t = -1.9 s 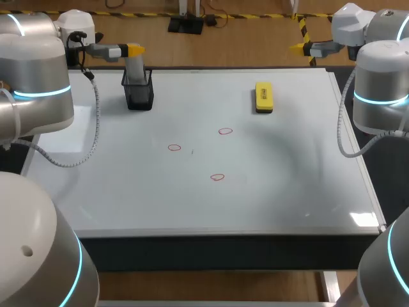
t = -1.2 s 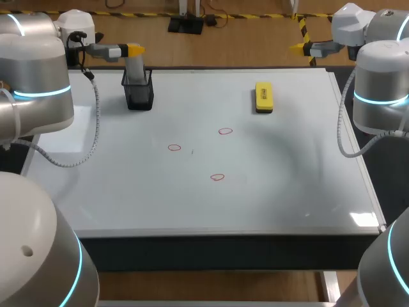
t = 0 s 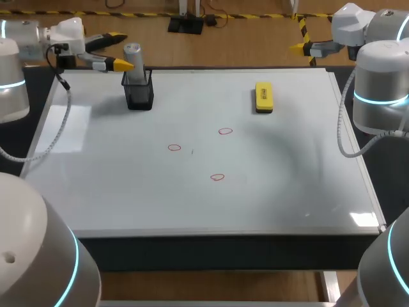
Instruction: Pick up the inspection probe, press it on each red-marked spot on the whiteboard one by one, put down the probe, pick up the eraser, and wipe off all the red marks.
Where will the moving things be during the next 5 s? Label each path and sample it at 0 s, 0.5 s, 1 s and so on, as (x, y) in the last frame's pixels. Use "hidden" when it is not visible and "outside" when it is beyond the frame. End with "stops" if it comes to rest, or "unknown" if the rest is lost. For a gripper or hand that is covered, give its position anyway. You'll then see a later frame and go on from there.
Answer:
grey inspection probe: (136, 74) (136, 74) (136, 74) (136, 73) (135, 71) (135, 64) (132, 55) (130, 47) (123, 44) (112, 53) (100, 70)
robot's left gripper: (129, 49) (140, 55) (144, 56) (143, 58) (141, 55) (142, 47) (140, 39) (137, 28) (131, 22) (117, 30) (104, 50)

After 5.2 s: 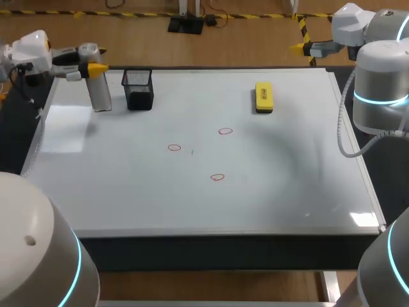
grey inspection probe: (95, 77) (90, 91) stops
robot's left gripper: (101, 58) (96, 72) stops
robot's right gripper: (310, 34) (310, 34) (310, 34) (298, 44) (288, 60) (277, 74) (265, 82) (265, 81) (266, 84) (265, 93) (265, 95)

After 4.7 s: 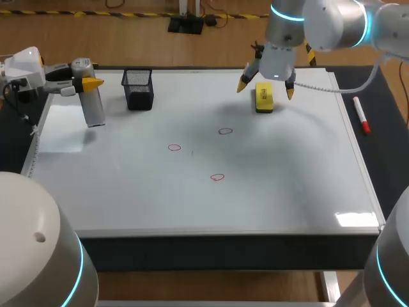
grey inspection probe: (89, 92) (89, 92) (89, 92) (89, 92) (89, 92) (89, 92) (89, 92) (98, 93) (116, 97) (146, 106) (162, 111)
yellow whiteboard eraser: (264, 97) (264, 97) (264, 97) (266, 95) (283, 93) (299, 94) (306, 95) stops
robot's left gripper: (94, 72) (94, 72) (94, 72) (94, 72) (94, 72) (94, 72) (94, 72) (95, 72) (122, 76) (153, 86) (168, 93)
robot's right gripper: (265, 95) (265, 94) (265, 96) (266, 93) (280, 89) (302, 91) (308, 93) stops

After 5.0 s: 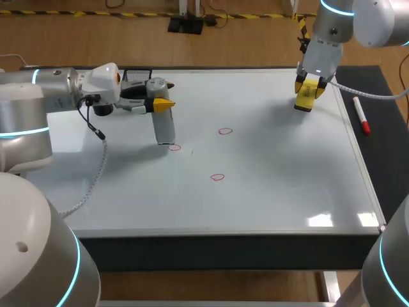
grey inspection probe: (162, 111) (168, 115) (170, 119) (170, 120) (170, 120) (164, 116) (144, 108) (115, 106) (96, 108) (88, 108) (83, 109)
yellow whiteboard eraser: (307, 95) (307, 95) (307, 95) (307, 95) (307, 95) (307, 95) (307, 95) (307, 95) (306, 96) (305, 96) (294, 99)
robot's left gripper: (168, 93) (175, 98) (180, 102) (178, 104) (177, 104) (175, 100) (150, 89) (121, 86) (94, 87) (86, 89) (87, 89)
robot's right gripper: (308, 93) (308, 93) (308, 93) (308, 93) (308, 93) (308, 93) (308, 93) (308, 93) (308, 93) (308, 93) (295, 94)

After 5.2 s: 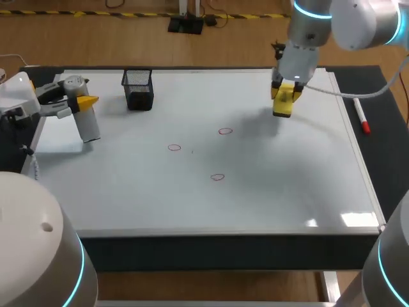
yellow whiteboard eraser: (284, 100) (249, 113) (207, 128) (189, 134) (172, 140) (159, 145) (166, 144) (173, 142) (183, 139) (194, 129) (222, 110)
robot's right gripper: (284, 98) (247, 111) (208, 124) (178, 132) (160, 137) (159, 141) (164, 141) (174, 138) (185, 137) (192, 124) (220, 106)

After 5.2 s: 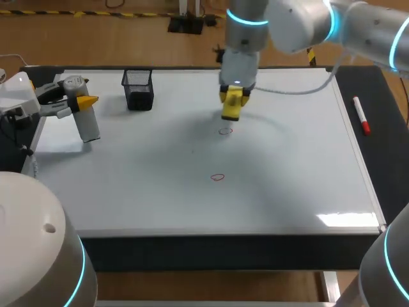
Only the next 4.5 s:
grey inspection probe: (83, 109) (83, 109) (83, 109) (85, 108) (92, 106) (124, 103) (157, 100) (184, 99) (206, 98) (220, 99)
yellow whiteboard eraser: (233, 103) (264, 98) (283, 95) (287, 94) stops
robot's left gripper: (87, 89) (86, 89) (86, 89) (86, 89) (95, 86) (128, 82) (164, 79) (193, 77) (216, 78) (230, 81)
robot's right gripper: (233, 101) (267, 94) (286, 93) (289, 91) stops

